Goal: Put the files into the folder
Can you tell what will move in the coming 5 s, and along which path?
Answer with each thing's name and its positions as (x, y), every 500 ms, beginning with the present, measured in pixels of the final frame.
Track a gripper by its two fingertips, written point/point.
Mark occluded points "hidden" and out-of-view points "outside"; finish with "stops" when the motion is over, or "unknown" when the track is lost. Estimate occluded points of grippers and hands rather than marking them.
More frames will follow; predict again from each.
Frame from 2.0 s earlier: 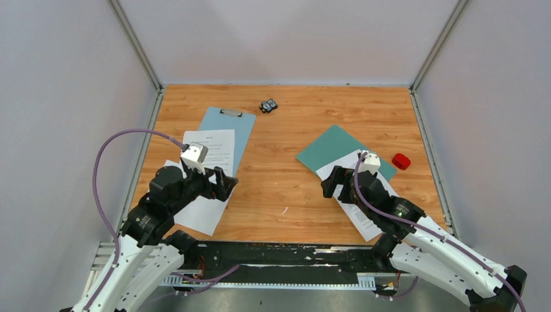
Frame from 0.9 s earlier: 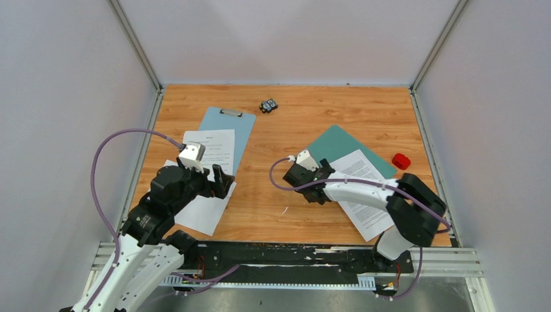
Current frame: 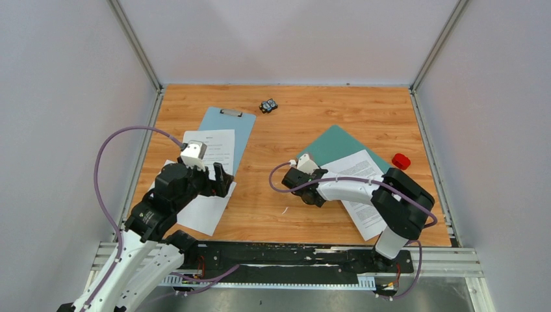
densely printed paper sheet: (364, 193) (365, 193) (365, 193) (365, 193) (358, 192) (333, 188) (309, 182) (304, 183) (303, 185) (301, 186) (298, 187)
robot's left gripper: (210, 172)/(233, 176) (208, 171)/(231, 175) (208, 171)/(231, 174) (208, 171)/(231, 175) (210, 172)/(233, 175) (245, 166)/(261, 164) (268, 159)/(284, 159) (269, 160)/(285, 160) (270, 160)/(284, 161) (269, 161)/(281, 162) (272, 162)/(272, 162)
robot's right gripper: (333, 186)/(335, 184) (331, 182)/(331, 182) (329, 190)/(337, 185) (338, 195)/(343, 191) (336, 193)/(336, 192) (306, 188)/(306, 188) (287, 184)/(288, 184) (281, 181)/(281, 181) (280, 182)/(281, 182) (279, 182)/(281, 182) (277, 183)/(289, 179)

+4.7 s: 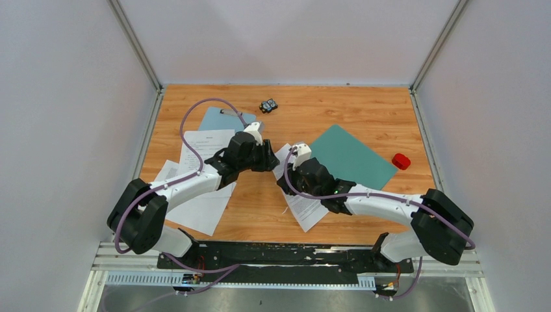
densely printed paper sheet: (300, 186) (295, 187) (290, 189) (286, 190) (286, 190) (286, 191) (287, 193) (287, 192) (287, 190) (259, 152) (228, 108)
green folder: (347, 166) (347, 166) (347, 166) (346, 164) (342, 157) (339, 154) (337, 153) (336, 151) (334, 147) (323, 150) (311, 153)
robot's left gripper: (270, 161)/(279, 162) (270, 163)/(270, 163) (262, 161)/(262, 161) (259, 160)/(259, 160) (258, 160)/(258, 160) (259, 162)/(259, 162) (260, 164)/(260, 164) (260, 164)/(260, 164) (261, 160)/(261, 160) (234, 120)/(234, 120) (211, 75)/(211, 75)
robot's right gripper: (278, 182)/(281, 181) (285, 175)/(305, 172) (355, 172)/(373, 186) (359, 187)/(373, 205) (354, 178)/(361, 190) (350, 183)/(354, 189) (349, 183)/(352, 189) (347, 181)/(351, 188) (347, 179)/(347, 180) (342, 162)/(342, 162) (319, 178)/(320, 178)

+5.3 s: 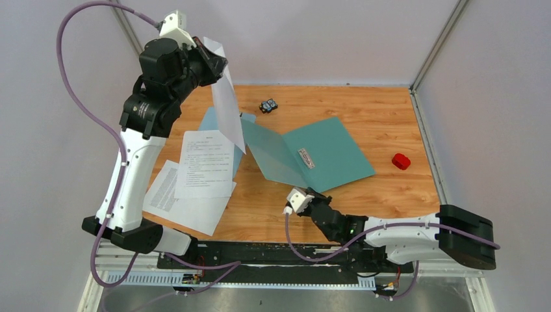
densely printed paper sheet: (225, 97) (250, 117) (269, 114) (277, 143) (280, 153) (284, 151) (292, 152) (293, 144) (294, 144) (283, 148) (279, 147)
green folder: (306, 155) (298, 165) (293, 169) stops
robot's left gripper: (226, 59)/(226, 59) (262, 74)/(262, 74) (266, 75)/(266, 75) (276, 114)/(276, 114) (278, 129)/(278, 129) (275, 129)/(275, 129) (272, 118)/(272, 118) (243, 110)/(258, 113) (208, 159)/(224, 153) (219, 164)/(232, 157) (224, 166)/(236, 160)
robot's right gripper: (308, 189)/(309, 188) (287, 203)/(289, 199) (275, 203)/(285, 187) (299, 161)/(316, 141) (299, 157)/(305, 140) (303, 156)/(306, 136) (306, 146)/(306, 142) (307, 138)/(307, 138) (303, 143)/(303, 143) (294, 148)/(294, 148) (293, 146)/(293, 146)

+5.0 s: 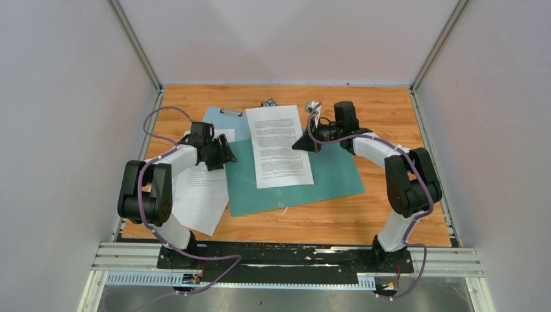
densely printed paper sheet: (279, 147) (280, 153) (276, 160) (271, 165) (269, 170) (266, 171) (264, 173) stops
robot's right gripper: (293, 146)/(293, 146) (291, 152)/(291, 152) (287, 157)/(288, 157) (283, 160)/(283, 159) (280, 164)/(280, 164) stops

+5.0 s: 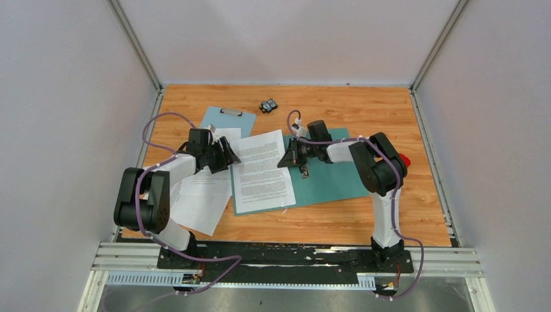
robot's left gripper: (228, 167)/(239, 161) (228, 164)/(239, 158) (237, 156)/(249, 153) (247, 162)/(257, 160) (238, 166)/(249, 164) (234, 166)/(245, 165) stops
robot's right gripper: (278, 165)/(279, 165) (282, 161)/(286, 161) (298, 159)/(307, 157) (296, 165)/(303, 162) (300, 165)/(304, 163) (302, 169)/(305, 169) (302, 172)/(305, 171) stops

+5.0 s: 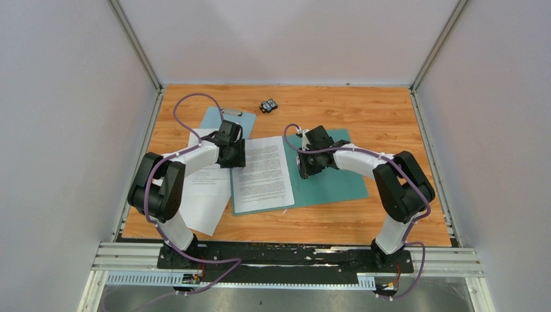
densely printed paper sheet: (262, 175) (267, 177) (269, 177) (269, 177) (269, 177) (269, 176) (270, 175) stops
green folder: (296, 172) (302, 172) (303, 172) (303, 172) (303, 171) (304, 171) stops
robot's left gripper: (232, 166)/(243, 165) (232, 166)/(243, 165) (246, 161)/(255, 160) (266, 165)/(273, 164) (265, 164)/(272, 163) (265, 162)/(272, 162) (264, 161)/(271, 161) (266, 160)/(273, 160) stops
robot's right gripper: (303, 174)/(305, 174) (310, 175)/(312, 174) (309, 176)/(311, 176) (309, 176)/(311, 176) (311, 176)/(312, 175) (312, 175)/(313, 175) (312, 175)/(314, 175) (312, 163)/(316, 163) (309, 162)/(313, 162) (306, 169)/(309, 168) (301, 136)/(305, 135)

